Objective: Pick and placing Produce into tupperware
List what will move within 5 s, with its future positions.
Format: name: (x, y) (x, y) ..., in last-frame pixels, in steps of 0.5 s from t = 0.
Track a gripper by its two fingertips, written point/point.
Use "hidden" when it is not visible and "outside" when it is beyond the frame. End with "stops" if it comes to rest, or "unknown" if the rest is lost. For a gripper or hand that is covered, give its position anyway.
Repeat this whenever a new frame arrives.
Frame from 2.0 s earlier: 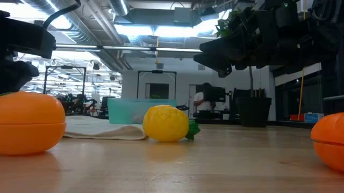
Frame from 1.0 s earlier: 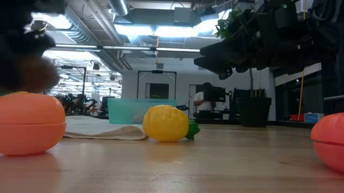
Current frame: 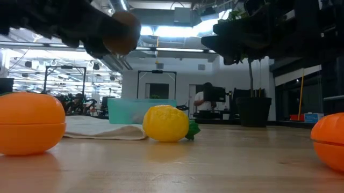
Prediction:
brown toy kiwi: (121, 33) (131, 43) (141, 53) (147, 64) (150, 74) (141, 73) (138, 78) (137, 91) (136, 104) hidden hidden
robot's left gripper: (134, 45)/(126, 33) (142, 40)/(134, 30) (147, 58)/(151, 53) (145, 66)/(151, 63) (152, 75)/(159, 76) (138, 76)/(143, 75) (136, 84)/(141, 84) (133, 100)/(138, 101) (135, 103)/(141, 105) (143, 77)/(147, 77) (134, 48)/(133, 41)
robot's right gripper: (210, 32)/(199, 42) (203, 30)/(194, 40) (186, 49)/(189, 54) (186, 59)/(191, 65) (187, 71)/(192, 75) (188, 77)/(192, 81) (188, 77)/(192, 82) (188, 78)/(192, 82) (188, 79)/(192, 83) (189, 72)/(192, 74) (189, 61)/(190, 64)

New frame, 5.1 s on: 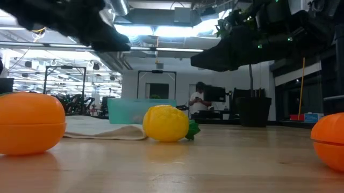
robot's left gripper: (130, 48)/(127, 41) (110, 39)/(95, 29) (102, 33)/(82, 19) (89, 38)/(59, 23) (93, 47)/(59, 33) (100, 51)/(72, 38) (98, 57)/(71, 46) stops
robot's right gripper: (189, 61)/(190, 64) (196, 48)/(190, 56) (197, 41)/(188, 48) (198, 40)/(186, 49) (194, 29)/(183, 40) (174, 61)/(165, 69) (180, 84)/(168, 87) (179, 125)/(165, 116) (172, 129)/(158, 118) (163, 124)/(153, 114) (159, 138)/(149, 126)

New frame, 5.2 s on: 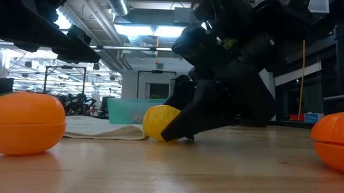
yellow toy pineapple: (168, 123) (165, 112) (163, 101) (176, 81) (192, 58) (204, 40) (198, 44) (196, 60) (184, 65) (164, 75) (157, 80)
robot's left gripper: (98, 59)/(71, 48) (97, 59)/(70, 48) (97, 59)/(70, 48) (120, 56)/(103, 47) (142, 34)/(125, 22) (127, 36)/(110, 24) (133, 53)/(133, 46) (132, 55)/(134, 50) (130, 63)/(134, 60) (129, 68)/(135, 65) (131, 70)/(136, 68)
robot's right gripper: (159, 138)/(150, 126) (156, 134)/(150, 126) (149, 120)/(147, 116) (158, 49)/(157, 55) (189, 42)/(185, 50) (195, 26)/(190, 36) (185, 41)/(188, 47) (187, 60)/(193, 64) (176, 65)/(182, 69) (156, 73)/(162, 77) (148, 80)/(155, 83)

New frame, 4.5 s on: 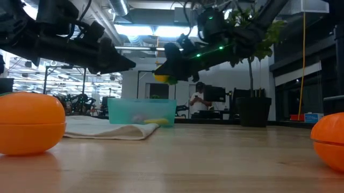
yellow toy pineapple: (164, 75) (157, 80) (158, 80) (157, 93) (156, 104) (157, 110) stops
robot's left gripper: (129, 68)/(135, 65) (131, 70)/(136, 68) (132, 70)/(136, 67) (133, 70)/(136, 67) (132, 72)/(136, 69) (132, 73)/(136, 70) (133, 62)/(132, 58) (112, 54)/(96, 44) (94, 53)/(67, 39) (92, 52)/(64, 37) (95, 51)/(62, 34)
robot's right gripper: (156, 73)/(162, 77) (148, 80)/(155, 83) (150, 80)/(156, 83) (148, 92)/(155, 94) (146, 100)/(154, 102) (144, 93)/(153, 96) (153, 78)/(160, 81) (190, 53)/(187, 58) (195, 51)/(190, 59) stops

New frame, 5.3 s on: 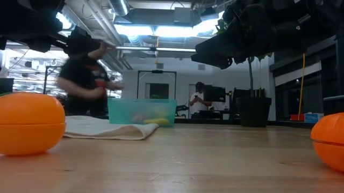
smooth toy orange: (24, 123) (24, 123) (24, 123) (24, 123) (24, 123) (24, 123) (24, 123) (26, 123) (31, 123) (33, 122) (43, 95)
robot's left gripper: (98, 45)/(62, 29) (96, 51)/(60, 34) (89, 60)/(50, 44) (76, 70)/(18, 57) (48, 69)/outside (64, 85)/outside (64, 97)/outside (66, 124)/outside (73, 128)/(19, 145) (62, 132)/(23, 142) (57, 126)/(16, 136)
robot's right gripper: (194, 50)/(190, 59) (194, 52)/(190, 60) (194, 54)/(191, 62) (195, 54)/(191, 63) (194, 54)/(191, 63) (194, 54)/(191, 63) (194, 54)/(191, 63) (196, 58)/(192, 68) stops

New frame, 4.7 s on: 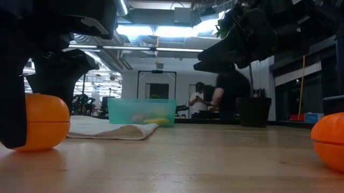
smooth toy orange: (34, 122) (49, 76) (63, 53) (77, 42) (93, 36) (104, 37) (115, 38) (119, 54) (130, 61) (134, 70) (134, 72)
robot's left gripper: (60, 132)/(21, 143) (66, 96)/(27, 94) (80, 71)/(58, 66) (97, 48)/(81, 37) (108, 32)/(93, 18) (114, 29)/(102, 16) (124, 41)/(123, 32) (125, 55)/(129, 50) (132, 63)/(139, 59) (135, 69)/(142, 67) (137, 74)/(143, 73)
robot's right gripper: (196, 59)/(193, 68) (196, 60)/(193, 69) (201, 56)/(195, 65) (198, 38)/(191, 50) (198, 23)/(190, 39) (204, 11)/(192, 27) (190, 27)/(189, 32) (188, 37)/(188, 40) (187, 45)/(188, 47) (187, 50)/(188, 52) (189, 61)/(190, 62)

